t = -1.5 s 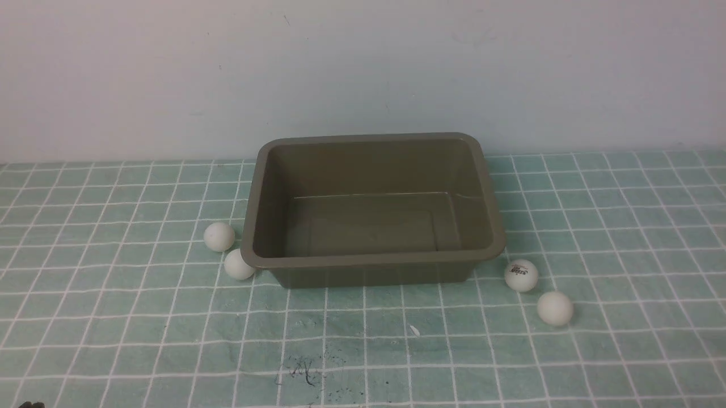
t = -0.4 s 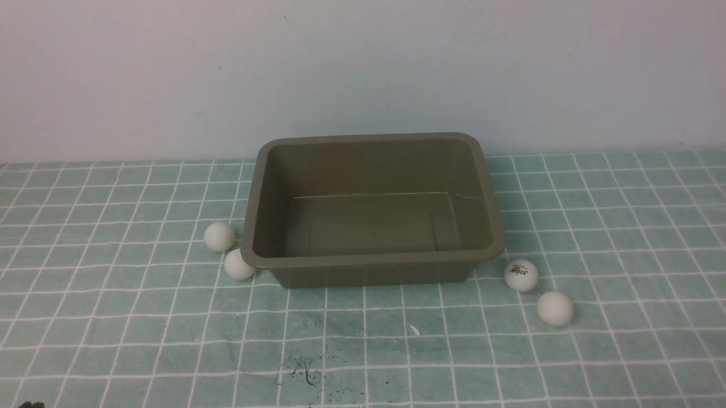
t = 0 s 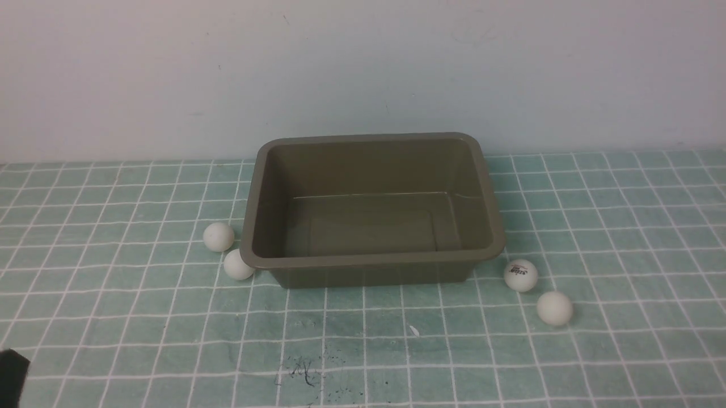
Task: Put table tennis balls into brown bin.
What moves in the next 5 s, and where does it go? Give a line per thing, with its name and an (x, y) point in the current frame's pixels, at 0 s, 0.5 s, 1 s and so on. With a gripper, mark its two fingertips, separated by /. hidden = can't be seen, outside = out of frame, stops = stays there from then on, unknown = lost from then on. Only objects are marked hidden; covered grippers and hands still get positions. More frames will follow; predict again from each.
white table tennis ball: (555, 308) (555, 308) (555, 308) (555, 308) (557, 309) (520, 281) (457, 233) (441, 197) (442, 193) (444, 190) (446, 187)
white table tennis ball: (219, 236) (219, 236) (219, 236) (219, 236) (219, 236) (214, 237) (207, 240) (270, 193) (339, 230) (345, 240) (335, 238)
white table tennis ball with logo: (521, 275) (521, 275) (521, 275) (521, 275) (521, 275) (521, 275) (521, 275) (521, 275) (555, 258) (504, 236) (445, 218)
robot's left gripper: (8, 367)/(8, 367) outside (131, 319)/(131, 319) (193, 263)/(193, 263) (184, 235)/(216, 236) (201, 235)/(239, 235) (208, 238)/(232, 239) (254, 148)/(280, 155) (207, 135)/(226, 140) (206, 254)/(210, 254) (222, 259)/(261, 265)
robot's right gripper: outside outside outside (645, 281)/(659, 281) (544, 310)/(590, 303) (536, 283)/(567, 280) (446, 160)/(489, 153) (530, 250)/(569, 243) (525, 278)/(553, 275) (454, 138)/(485, 135) (513, 94)/(558, 77)

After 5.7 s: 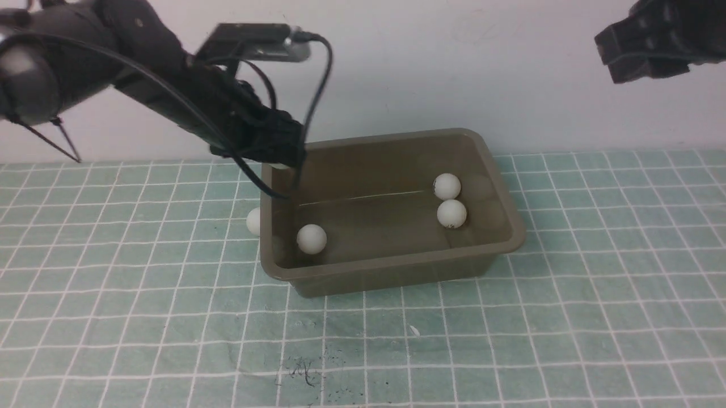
white table tennis ball: (311, 239) (313, 242) (315, 246) (318, 243) (320, 240) (322, 257) (315, 272) stops
white table tennis ball with logo: (451, 213) (450, 217) (450, 219) (453, 215) (456, 212) (457, 219) (461, 227) (456, 220) (454, 213) (454, 217) (456, 219)
white table tennis ball: (281, 155) (360, 207) (423, 245) (424, 231) (424, 216) (427, 216) (431, 221) (423, 224) (419, 228) stops
white table tennis ball: (261, 222) (261, 222) (261, 222) (283, 184) (305, 145) (400, 200) (417, 192) (411, 196) stops
robot's left gripper: (278, 157)/(304, 161) (221, 165)/(234, 166) (239, 208)/(265, 210) (237, 221)/(259, 223) (306, 138)/(333, 146) (264, 88)/(272, 91) (82, 67)/(82, 67) (74, 265)/(74, 265) (29, 340)/(29, 340) outside outside
robot's right gripper: (619, 68)/(640, 63) outside outside outside outside outside outside stops

